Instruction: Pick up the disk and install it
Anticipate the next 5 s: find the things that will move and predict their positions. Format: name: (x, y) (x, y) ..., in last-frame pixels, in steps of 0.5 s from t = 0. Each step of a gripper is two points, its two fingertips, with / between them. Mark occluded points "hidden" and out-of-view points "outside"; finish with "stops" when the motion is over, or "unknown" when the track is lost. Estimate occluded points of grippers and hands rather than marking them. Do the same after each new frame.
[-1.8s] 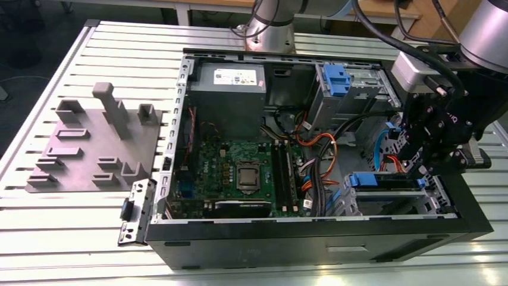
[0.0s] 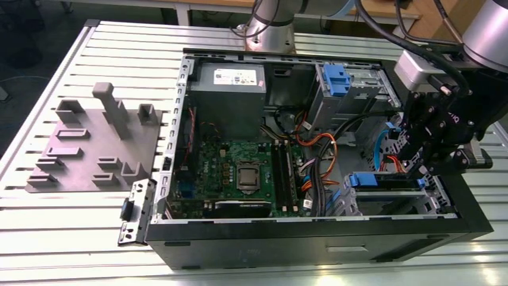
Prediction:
gripper: (405, 160)/(414, 178) (405, 160)/(414, 178) (405, 160)/(414, 178) (408, 157)/(417, 175) (407, 157)/(416, 174) (401, 157)/(410, 174) (398, 155)/(407, 173) (399, 152)/(409, 170) stops

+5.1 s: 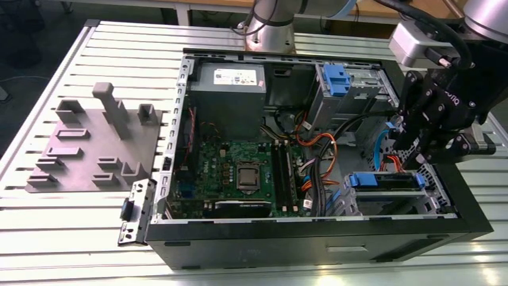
gripper: (400, 150)/(410, 168) (398, 150)/(408, 167) (394, 149)/(403, 167) (392, 147)/(401, 164) (390, 143)/(399, 160) (386, 142)/(395, 160) (381, 142)/(390, 160) (380, 142)/(389, 159) (380, 142)/(389, 159) (380, 142)/(389, 159) (378, 136)/(386, 153)

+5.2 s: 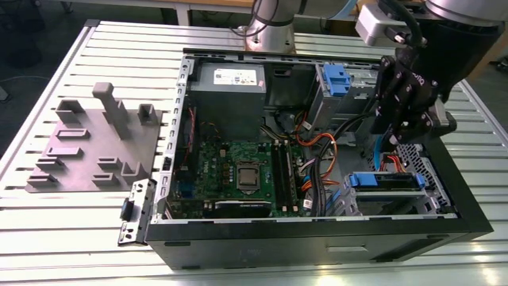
gripper: (377, 134)/(385, 150) (376, 130)/(384, 145) (377, 132)/(386, 146) (377, 132)/(386, 146) (377, 132)/(386, 146) (377, 131)/(386, 145) (379, 128)/(389, 143) (380, 127)/(389, 142) (380, 127)/(389, 141) (379, 122)/(388, 136) (381, 120)/(390, 134)

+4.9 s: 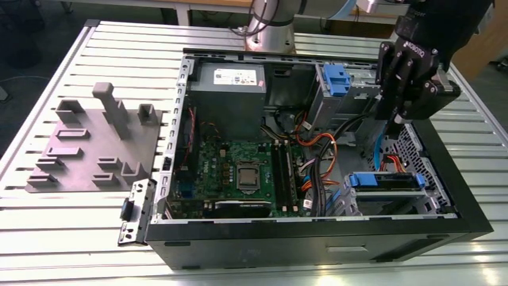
gripper: (380, 120)/(390, 133) (380, 118)/(394, 137) (381, 120)/(394, 138) (384, 125)/(393, 137) (387, 129)/(393, 138) stops

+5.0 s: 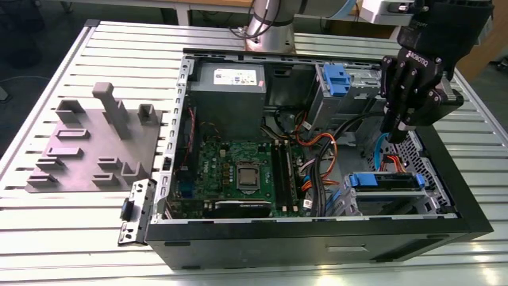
gripper: (387, 132)/(394, 141) (387, 132)/(394, 141) (387, 130)/(394, 139) (387, 129)/(395, 137) (388, 127)/(395, 136) (389, 128)/(396, 137) (388, 130)/(395, 139) (391, 135)/(395, 140) (392, 137)/(394, 140) (392, 141)/(394, 144) (389, 141)/(391, 144)

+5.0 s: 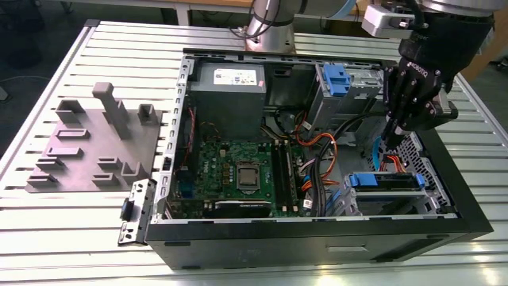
gripper: (389, 141)/(391, 144) (388, 144)/(390, 147) (388, 145)/(390, 148) (388, 145)/(390, 148) (388, 145)/(390, 148) (388, 145)/(390, 148) (388, 147)/(389, 150) (388, 153)/(390, 156) (389, 157)/(390, 160) (388, 160)/(390, 164) (388, 165)/(390, 168)

